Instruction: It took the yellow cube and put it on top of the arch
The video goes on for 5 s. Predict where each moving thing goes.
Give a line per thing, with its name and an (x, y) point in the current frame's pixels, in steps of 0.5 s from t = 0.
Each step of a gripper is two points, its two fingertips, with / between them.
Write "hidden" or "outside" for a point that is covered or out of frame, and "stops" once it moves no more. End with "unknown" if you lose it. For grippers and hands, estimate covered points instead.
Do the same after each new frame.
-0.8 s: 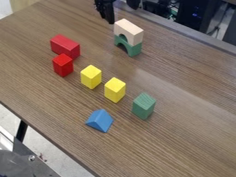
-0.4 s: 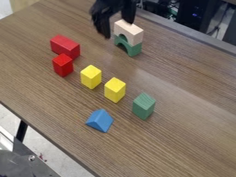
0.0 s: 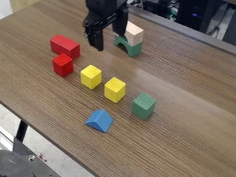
yellow cube: (91, 77) (91, 77) (91, 77) (91, 77) (91, 77) (90, 78) (95, 71) (117, 19) (128, 0) (131, 1) (132, 4)
black robot gripper: (99, 50)/(119, 35) (89, 58)/(107, 43) (86, 68)/(104, 53) (86, 73)/(104, 58) (85, 77)/(103, 63) (85, 79)/(99, 67) (90, 72)/(101, 61) (110, 18)/(122, 10) outside outside (126, 4)/(137, 0)

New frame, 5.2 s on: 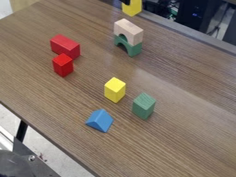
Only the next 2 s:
yellow cube: (132, 5) (130, 9) (129, 12) (128, 16) (128, 17)
black robot gripper: (126, 4)/(137, 0) (126, 8)/(136, 1) (125, 12)/(136, 4) (124, 15)/(135, 7) (124, 16)/(135, 8)

